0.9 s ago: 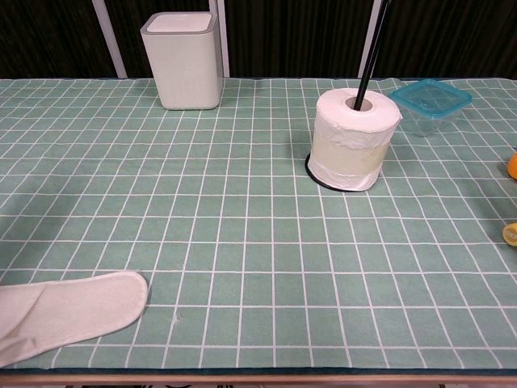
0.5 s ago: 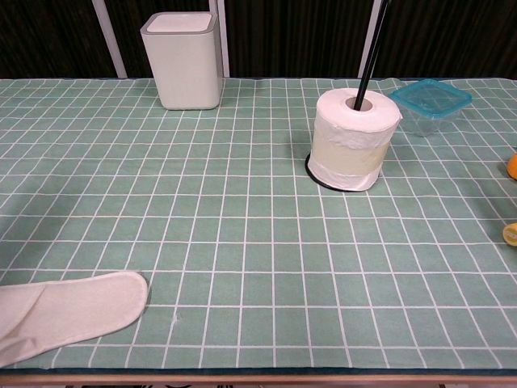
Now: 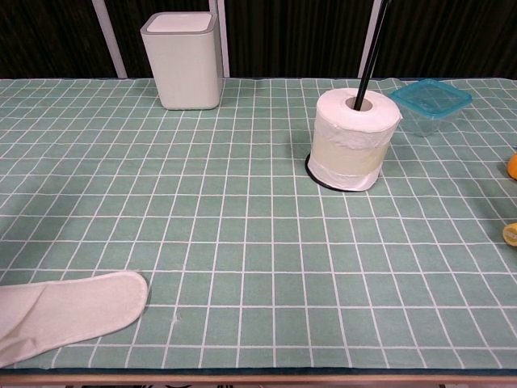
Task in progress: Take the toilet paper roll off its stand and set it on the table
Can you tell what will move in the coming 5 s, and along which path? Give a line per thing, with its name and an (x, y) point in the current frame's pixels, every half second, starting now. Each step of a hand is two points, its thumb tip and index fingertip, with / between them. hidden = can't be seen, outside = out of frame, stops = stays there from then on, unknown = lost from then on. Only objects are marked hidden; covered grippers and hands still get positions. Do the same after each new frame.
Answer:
white toilet paper roll: (352, 140) (352, 140) (352, 140) (349, 139) (339, 136) (336, 134) (347, 83) (378, 8) hidden (493, 149) (428, 188)
black wire roll stand: (350, 129) (350, 129) (350, 129) (348, 129) (340, 127) (335, 125) stops
black five-fingered robot hand: outside outside (436, 157)/(446, 89) (359, 161)/(381, 109) (335, 153)/(357, 106) (328, 144)/(346, 102) (340, 95)/(363, 51) outside outside outside (417, 231)/(438, 161)

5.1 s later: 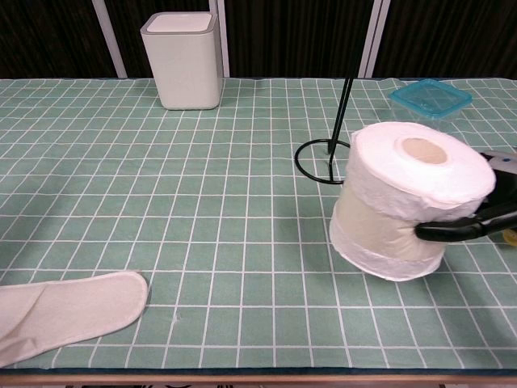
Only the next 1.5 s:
white toilet paper roll: (408, 200) (345, 188) (331, 206) (331, 206)
black five-fingered robot hand: (417, 231)/(438, 161) (344, 217)/(368, 154) (336, 237)/(355, 168) outside

